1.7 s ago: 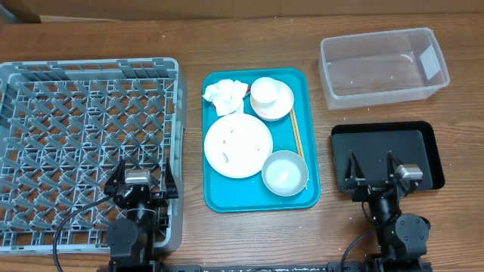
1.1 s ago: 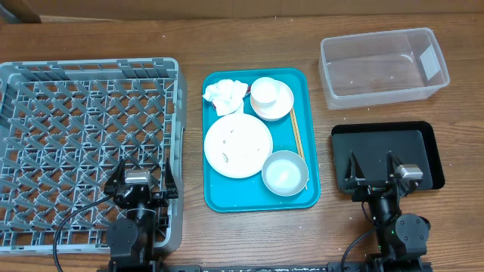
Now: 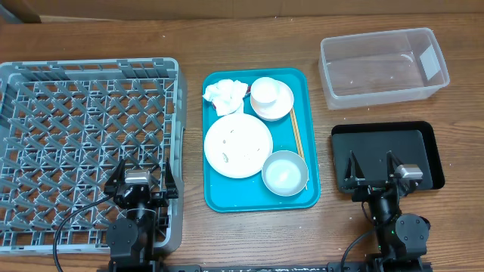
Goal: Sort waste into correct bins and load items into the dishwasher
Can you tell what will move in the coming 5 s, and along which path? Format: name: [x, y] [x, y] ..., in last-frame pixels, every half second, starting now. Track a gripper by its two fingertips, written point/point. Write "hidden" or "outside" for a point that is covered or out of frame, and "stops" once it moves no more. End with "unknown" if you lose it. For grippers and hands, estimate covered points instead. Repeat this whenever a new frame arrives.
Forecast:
robot's left gripper: [124, 162]/[166, 160] [124, 162]/[166, 160] [124, 162]/[166, 160] [163, 153]/[193, 164] [165, 151]/[197, 172] [150, 137]/[186, 134] [185, 130]/[224, 127] [177, 107]/[219, 107] [84, 120]/[120, 96] [73, 126]/[106, 98] [73, 126]/[106, 98]
robot's right gripper: [350, 152]/[387, 152] [350, 152]/[387, 152] [350, 152]/[387, 152] [350, 152]/[387, 152] [350, 152]/[387, 152] [350, 152]/[387, 152] [350, 152]/[387, 152] [350, 152]/[387, 152] [350, 152]/[387, 152] [360, 152]/[393, 139] [376, 153]/[398, 134]

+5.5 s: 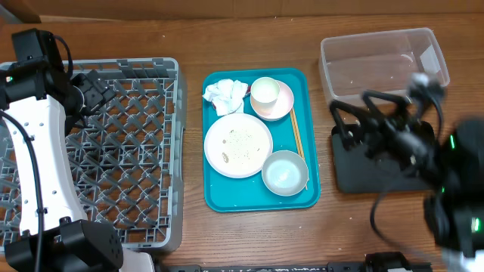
small crumpled white napkin: [228, 107] [228, 107] [228, 107] [228, 107] [228, 107] [228, 107] hidden hidden hidden hidden [218, 120]
robot's right gripper: [328, 103]/[357, 93] [277, 86]/[284, 67] [212, 91]/[246, 83] [193, 76]/[223, 69] [201, 78]/[225, 77] [196, 92]/[218, 92] [197, 90]/[219, 91] [203, 90]/[221, 91] [207, 94]/[217, 95] [213, 100]/[213, 100] [213, 79]/[213, 79]

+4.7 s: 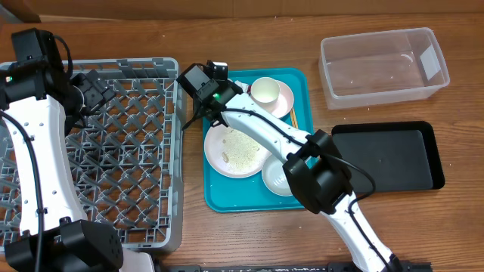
large crumpled white napkin: [228, 94] hidden [296, 80] [361, 92] [390, 82] [367, 64] [355, 73] stops
robot's right gripper: [214, 100]/[214, 100] [222, 62]/[222, 62] [315, 54]/[315, 54] [414, 87]/[414, 87] [406, 43]/[406, 43] [365, 26]/[390, 57] [271, 48]/[302, 58] [203, 88]/[230, 87] [208, 102]/[229, 101] [212, 106]/[229, 106] [212, 106]/[227, 105]

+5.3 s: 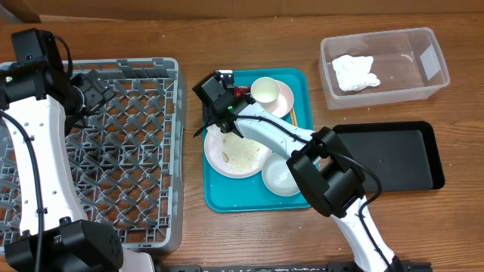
small crumpled white napkin: [218, 120] hidden [246, 62] [347, 31] [368, 70] stops
robot's right gripper: [216, 106]/[223, 106] [221, 103]/[221, 103] [263, 22]/[263, 22] [380, 5]/[393, 16] [356, 32]/[377, 49] [256, 31]/[285, 42] [202, 47]/[232, 64] [206, 79]/[230, 96] [216, 87]/[223, 93] [206, 75]/[206, 75] outside

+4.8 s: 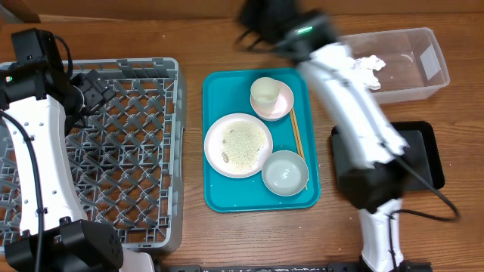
robot's left gripper: [73, 126]/[106, 98] [73, 126]/[106, 98] [73, 126]/[106, 98] [73, 126]/[106, 98] [73, 126]/[106, 98] [74, 126]/[107, 97] [123, 105]/[145, 74] [234, 72]/[270, 73] [230, 90]/[269, 97] [242, 74]/[276, 87] [266, 91]/[283, 102]
robot's right gripper: [270, 10]/[270, 10] [369, 9]/[380, 24] [353, 32]/[371, 55] [403, 20]/[425, 57] [431, 26]/[451, 66] stops

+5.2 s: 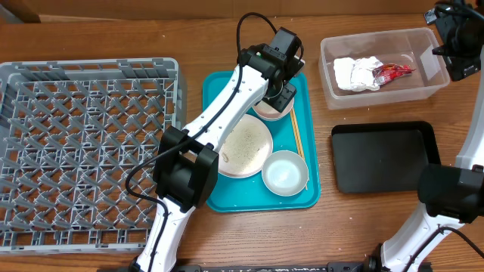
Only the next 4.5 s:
white cup: [265, 91] [265, 91] [267, 88] [226, 70] [166, 52] [154, 71] [150, 78] [147, 86] [144, 94] [144, 104]
robot's left gripper: [268, 92]/[283, 102] [269, 93]/[279, 100] [274, 97]/[274, 97] [271, 53]/[271, 53] [154, 42]/[154, 42] [136, 61]/[136, 61] [137, 72]/[137, 72] [133, 85]/[132, 83] [129, 95]/[129, 93] [106, 107]/[115, 90]

